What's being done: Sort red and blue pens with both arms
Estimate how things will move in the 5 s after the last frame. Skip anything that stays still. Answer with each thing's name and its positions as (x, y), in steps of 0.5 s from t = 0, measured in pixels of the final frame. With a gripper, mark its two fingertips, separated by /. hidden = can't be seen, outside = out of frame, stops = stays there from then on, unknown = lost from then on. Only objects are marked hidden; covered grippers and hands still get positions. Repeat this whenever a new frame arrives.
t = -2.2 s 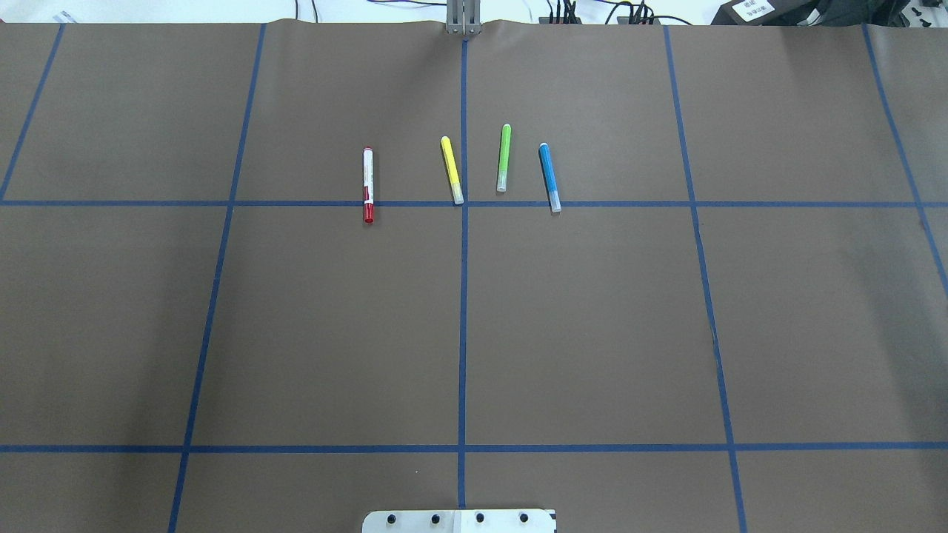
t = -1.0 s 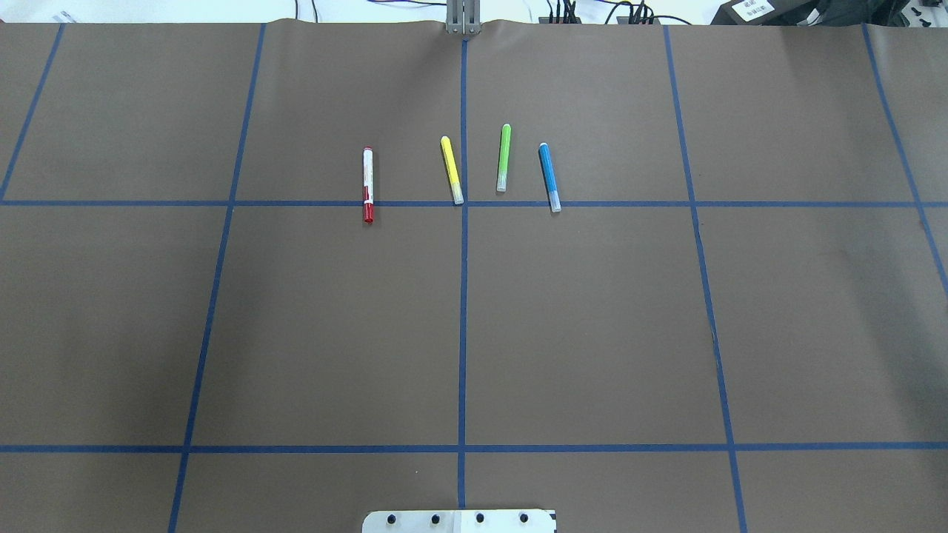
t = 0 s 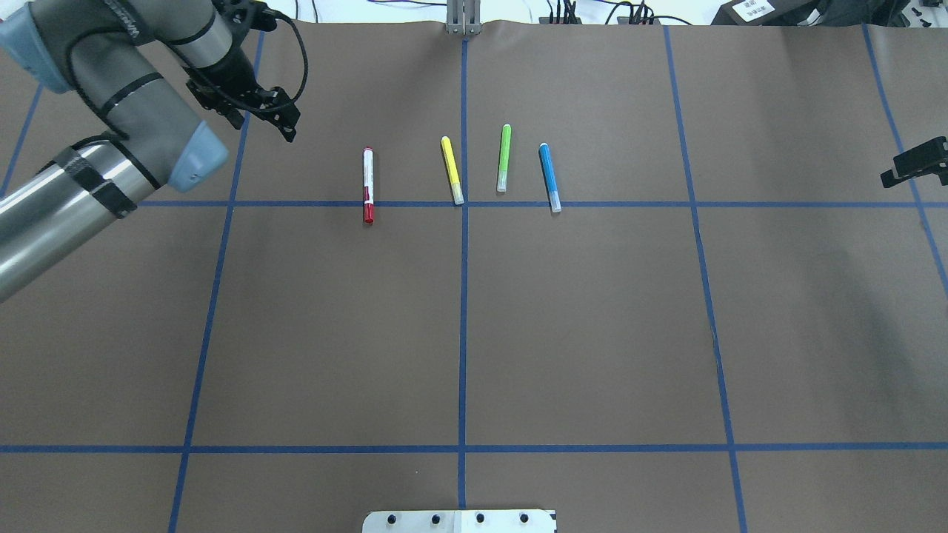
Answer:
red and white pen: (369, 185) (369, 185) (369, 185) (369, 185) (369, 185) (374, 186) (379, 183) (368, 154) (320, 148) (265, 159) (221, 169)
robot's left gripper: (245, 128)/(292, 140) (306, 149)/(355, 157) (337, 178)/(386, 183) (350, 196)/(392, 199) (357, 205)/(390, 208) (361, 209)/(387, 211) (372, 204)/(381, 204) (367, 177)/(376, 177) (319, 173)/(329, 173) (262, 190)/(273, 189) (224, 192)/(235, 192)
robot's right gripper: (885, 182)/(940, 179) (777, 149)/(832, 146) (733, 134)/(786, 130) (723, 126)/(777, 123) (720, 122)/(774, 119) (721, 121)/(775, 119) (722, 121)/(776, 119) (715, 118)/(770, 118) (634, 115)/(686, 115) (568, 137)/(619, 136) (539, 163)/(583, 162)

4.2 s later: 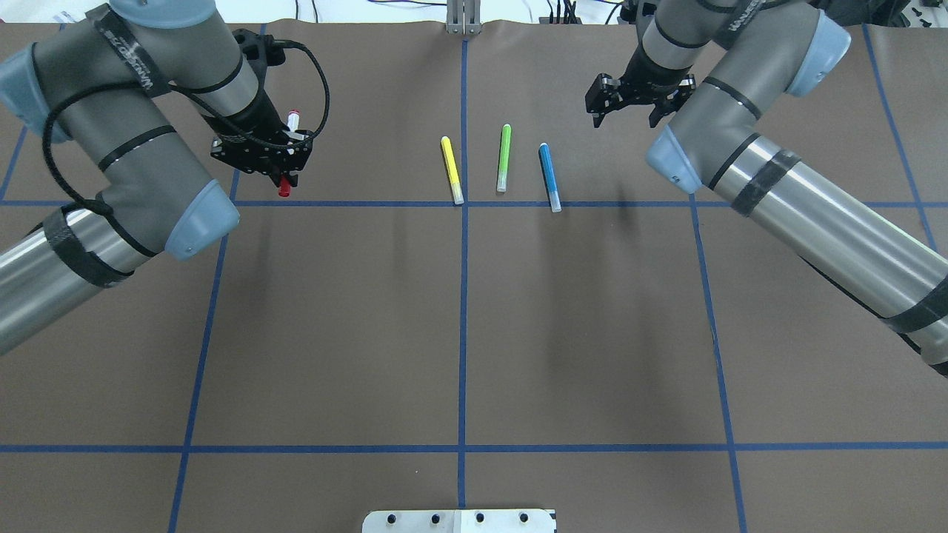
red and white pen: (289, 154) (245, 164) (201, 173) (170, 176) (151, 173) (132, 170) (63, 181) hidden hidden hidden hidden
blue pen: (550, 178) (550, 178) (550, 178) (550, 177) (550, 177) (551, 176) (558, 159) (567, 146) (613, 130) (643, 126) (682, 118)
robot's left gripper: (288, 181)/(298, 181) (240, 191)/(251, 190) (202, 198)/(213, 198) (138, 210)/(151, 211) (115, 204)/(128, 205) (112, 201)/(124, 202) (59, 208)/(72, 210) outside outside outside outside
robot's right gripper: (600, 124)/(652, 124) (548, 151)/(597, 149) (536, 170)/(577, 169) (533, 183)/(569, 181) (538, 190)/(563, 188) (546, 192)/(555, 191) (553, 173)/(563, 172) (565, 159)/(575, 158) (605, 148)/(616, 148) (641, 144)/(652, 144) (652, 146)/(663, 145)

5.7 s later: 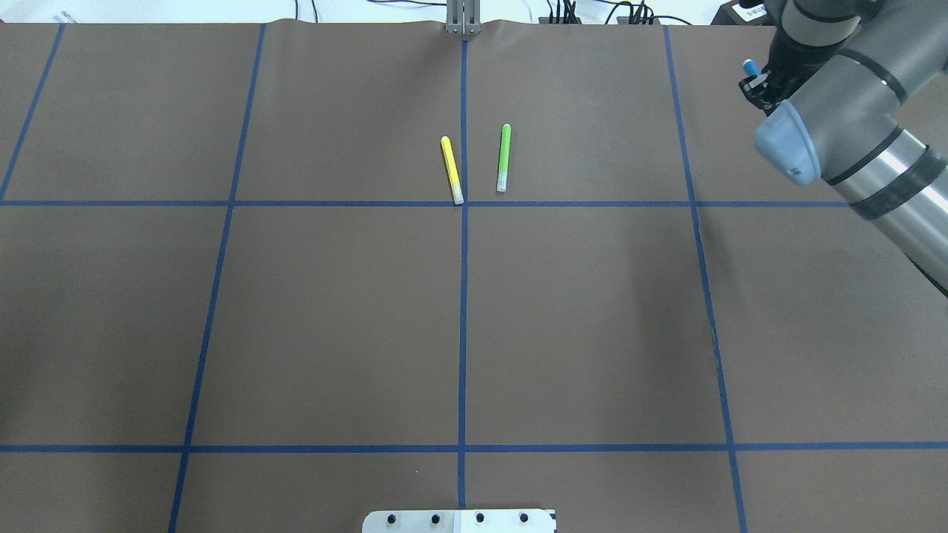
blue pen: (766, 98) (845, 88) hidden hidden hidden hidden hidden hidden hidden hidden hidden
robot's right gripper: (770, 114)/(780, 110) (864, 95)/(876, 89) (914, 86)/(926, 79) outside outside outside outside outside outside outside outside

